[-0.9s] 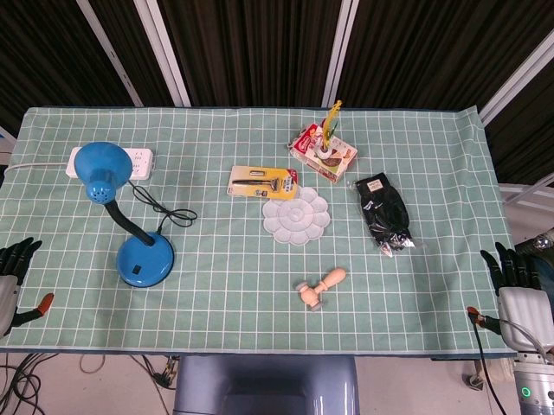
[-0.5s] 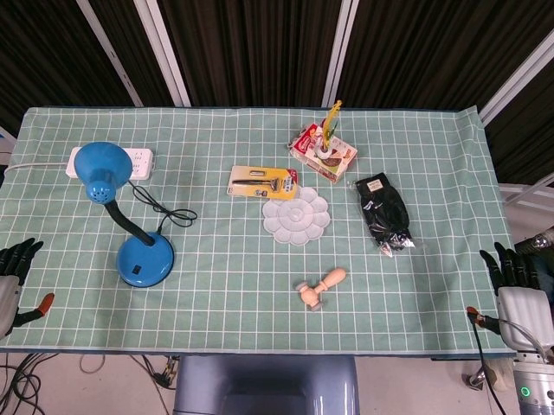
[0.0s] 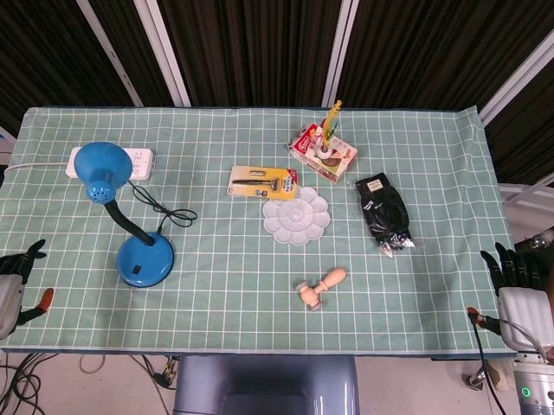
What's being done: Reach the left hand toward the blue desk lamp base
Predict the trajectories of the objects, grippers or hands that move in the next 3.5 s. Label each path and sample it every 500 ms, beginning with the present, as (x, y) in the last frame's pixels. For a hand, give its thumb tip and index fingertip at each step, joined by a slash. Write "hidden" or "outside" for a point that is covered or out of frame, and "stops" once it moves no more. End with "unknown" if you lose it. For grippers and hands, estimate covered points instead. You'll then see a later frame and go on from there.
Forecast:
left robot hand: (50, 290)/(44, 241) (78, 288)/(89, 251) (103, 293)/(119, 262) (114, 298)/(131, 268) (117, 298)/(136, 269) (119, 300)/(138, 270) (118, 301)/(138, 271) (72, 274)/(72, 233)

